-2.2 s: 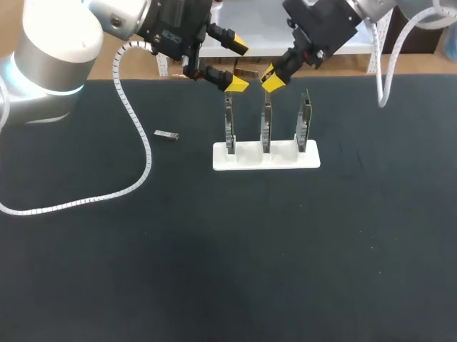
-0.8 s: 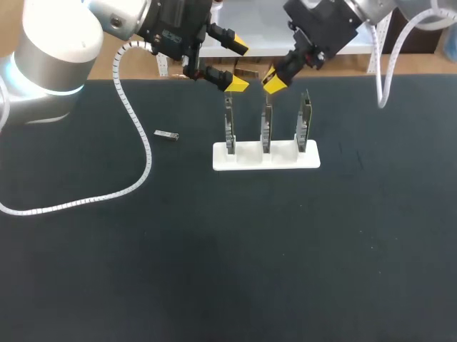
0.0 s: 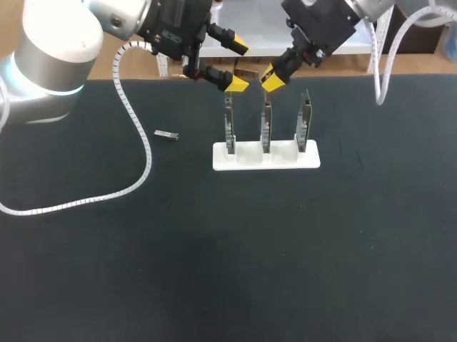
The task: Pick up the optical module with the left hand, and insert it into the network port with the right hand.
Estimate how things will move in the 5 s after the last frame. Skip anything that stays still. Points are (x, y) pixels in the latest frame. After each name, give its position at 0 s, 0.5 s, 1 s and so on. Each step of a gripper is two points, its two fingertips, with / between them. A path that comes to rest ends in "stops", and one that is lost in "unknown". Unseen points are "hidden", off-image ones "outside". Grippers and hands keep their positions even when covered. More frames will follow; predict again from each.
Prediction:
silver optical module: (267, 86) (267, 88) (267, 89) (266, 90) (265, 90) (265, 90) (266, 92) (266, 95) stops
robot's right gripper: (265, 87)/(264, 84) (266, 90)/(265, 87) (265, 90)/(264, 87) (265, 91)/(264, 88) (264, 92)/(263, 88) (263, 92)/(262, 88) (263, 94)/(262, 90) (265, 97)/(264, 93) (265, 102)/(263, 94) (269, 100)/(262, 76) (272, 93)/(264, 66)

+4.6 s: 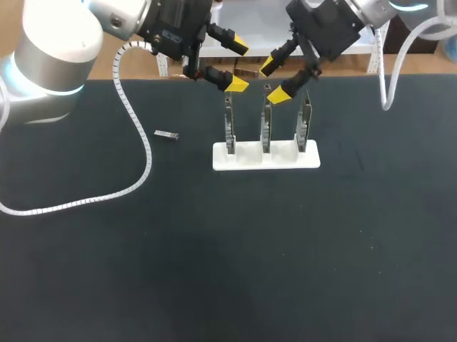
silver optical module: (267, 97) (267, 97) (267, 97) (267, 97) (267, 97) (267, 99) (267, 103) stops
robot's right gripper: (270, 99)/(263, 74) (272, 92)/(264, 65) (268, 80)/(263, 66) (264, 72)/(264, 72) (264, 81)/(264, 81) (265, 90)/(265, 89) (266, 93)/(266, 93) (267, 97)/(267, 96) (267, 98)/(267, 98) (266, 82)/(266, 82) (293, 78)/(290, 71)

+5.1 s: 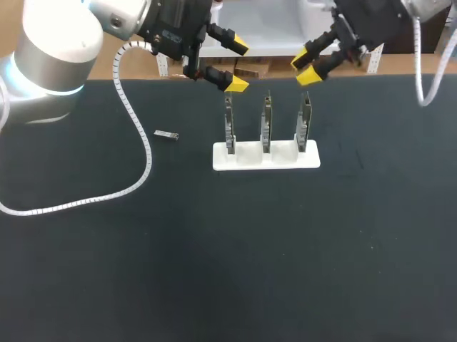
robot's left gripper: (246, 52)/(245, 85) (246, 52)/(245, 85) (246, 52)/(245, 85) (246, 52)/(245, 85) (246, 52)/(245, 85) (234, 40)/(233, 73) (184, 67)/(181, 95) (181, 73)/(177, 100) (177, 84)/(168, 113) (155, 95)/(145, 123) (163, 111)/(153, 137)
robot's right gripper: (299, 79)/(295, 67) (323, 90)/(312, 60) (342, 81)/(326, 53) (343, 87)/(329, 60) stops

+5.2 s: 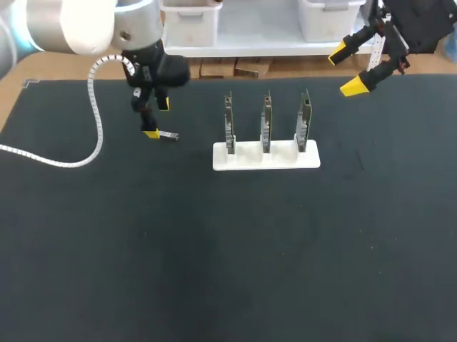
robot's left gripper: (165, 110)/(156, 135) (168, 114)/(158, 138) (168, 117)/(158, 142) (165, 121)/(153, 146) stops

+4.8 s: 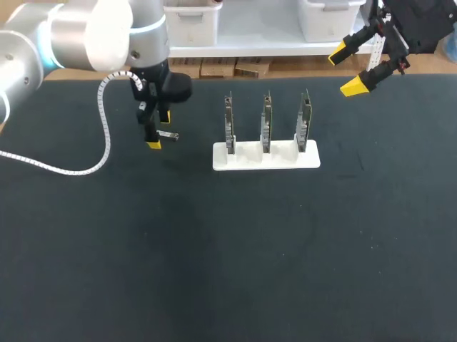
silver optical module: (166, 135) (166, 135) (166, 137) (166, 138) (166, 138) (166, 138) (179, 107) (183, 91) (187, 76) (191, 61) (221, 57)
robot's left gripper: (166, 123)/(157, 146) (164, 124)/(156, 147) (162, 134)/(159, 141) (162, 131)/(158, 143) (164, 127)/(157, 148) (158, 137)/(157, 141) (171, 112)/(170, 115) (179, 69)/(179, 72) (188, 66)/(187, 70) (185, 68)/(185, 73) (185, 69)/(185, 74)

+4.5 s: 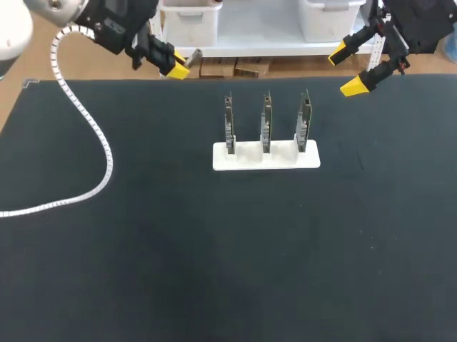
silver optical module: (191, 61) (221, 57) (251, 53) (272, 58) (288, 68) (304, 79) (313, 80) (315, 79) (317, 76) (318, 77) (320, 78)
robot's left gripper: (185, 68)/(185, 73) (185, 69)/(185, 74) (241, 49)/(241, 54) (265, 74)/(266, 79) (286, 82)/(286, 87) (297, 83)/(298, 88) (310, 88)/(310, 94) (311, 87)/(311, 92) (310, 83)/(311, 88) (317, 84)/(317, 89) (318, 82)/(319, 87)

